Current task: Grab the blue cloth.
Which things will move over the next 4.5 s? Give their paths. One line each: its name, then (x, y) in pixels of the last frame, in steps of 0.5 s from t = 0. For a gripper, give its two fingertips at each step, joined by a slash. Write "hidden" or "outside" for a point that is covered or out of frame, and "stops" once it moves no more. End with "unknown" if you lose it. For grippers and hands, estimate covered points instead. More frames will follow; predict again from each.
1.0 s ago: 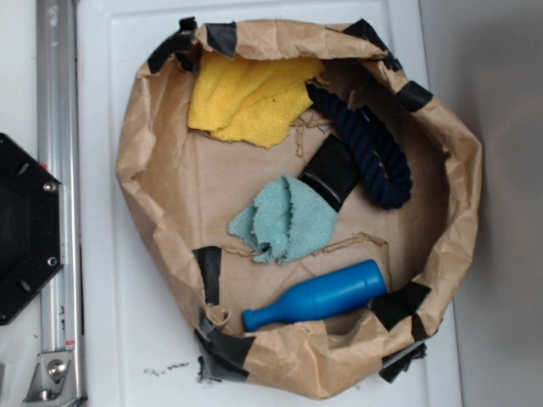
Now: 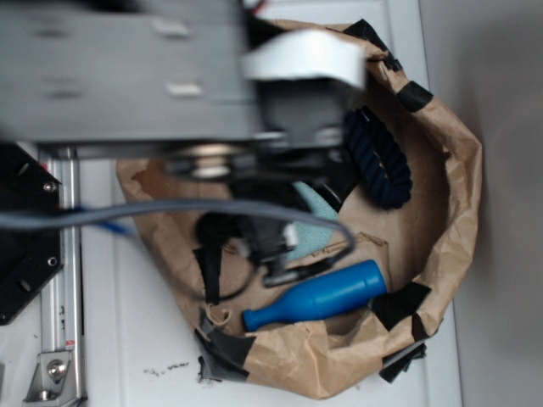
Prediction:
light blue cloth: (285, 220) (285, 220) (285, 220) (284, 222) (285, 224) (285, 224) (285, 224) (289, 222) (294, 217) (301, 185)
blue plastic bottle: (317, 296) (317, 296) (316, 291) (316, 291) (317, 294) (318, 296) (319, 297) (324, 305) (318, 293) (319, 294)
black robot gripper: (270, 254)/(284, 153) (275, 253)/(288, 156) (280, 254)/(295, 166) (268, 259)/(286, 158) (250, 237)/(276, 140) (285, 247)/(298, 143) (275, 272)/(280, 159) (290, 274)/(281, 162) (296, 267)/(290, 174) (274, 214)/(282, 170)

